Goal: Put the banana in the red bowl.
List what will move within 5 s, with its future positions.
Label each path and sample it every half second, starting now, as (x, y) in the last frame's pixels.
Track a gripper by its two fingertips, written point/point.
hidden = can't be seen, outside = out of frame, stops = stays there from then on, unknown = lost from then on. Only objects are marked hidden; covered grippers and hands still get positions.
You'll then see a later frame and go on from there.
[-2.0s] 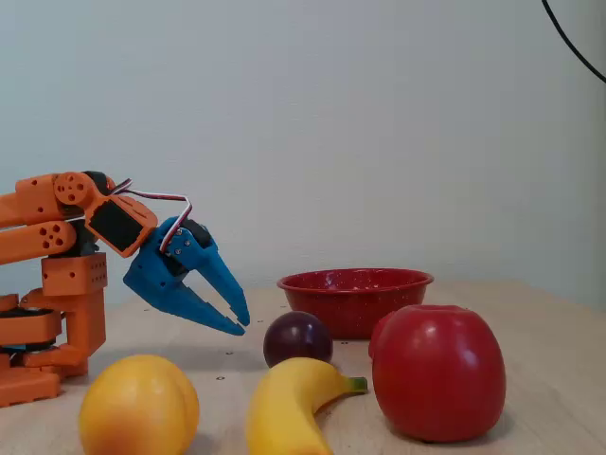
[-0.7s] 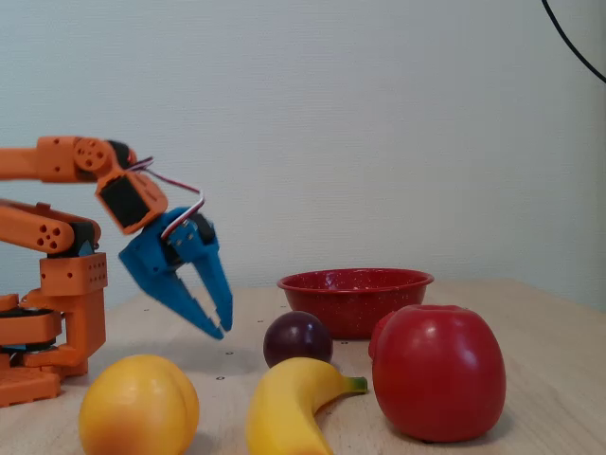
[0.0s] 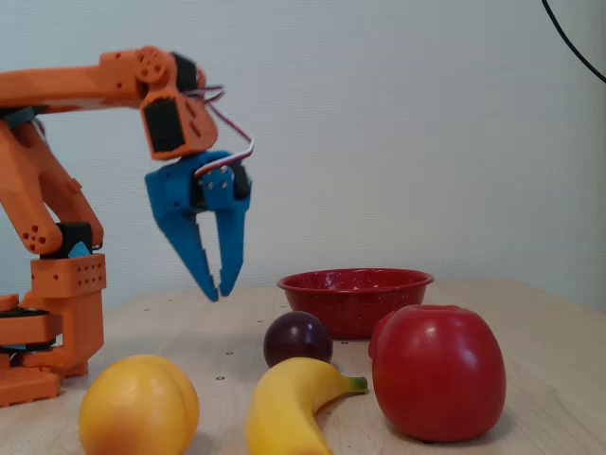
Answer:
yellow banana: (295, 406) (295, 406) (295, 406) (295, 406) (295, 406) (295, 406) (295, 406) (295, 406) (295, 406) (278, 404) (263, 398)
blue robot gripper: (214, 300)/(225, 295) (202, 295)/(237, 293) (196, 334)/(307, 306) (190, 373)/(377, 318) (207, 415)/(402, 358) (211, 436)/(408, 378) (212, 451)/(408, 392) (214, 453)/(399, 407) (226, 452)/(360, 437) (220, 441)/(322, 437) (212, 423)/(294, 422)

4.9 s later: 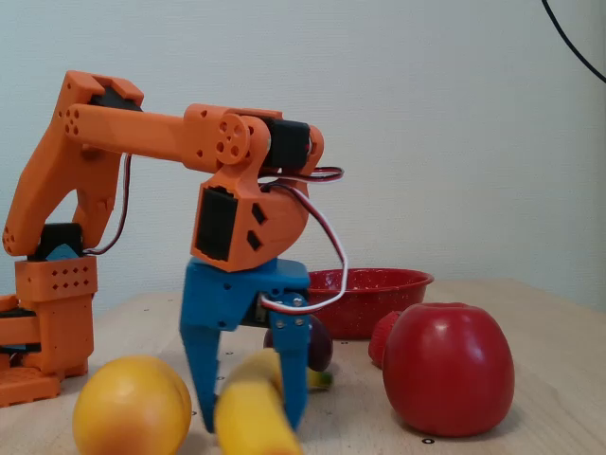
yellow banana: (261, 403) (270, 381) (322, 230) (353, 147) (354, 156) (339, 199) (324, 242) (319, 266) (321, 263) (316, 260) (315, 260)
blue robot gripper: (211, 431)/(293, 430) (217, 389)/(299, 388) (277, 266)/(348, 258) (325, 191)/(379, 169) (326, 193)/(359, 169) (318, 220)/(342, 202) (310, 247)/(325, 235) (315, 248)/(323, 241) (305, 225)/(312, 217) (261, 282)/(268, 272) (239, 339)/(245, 328)

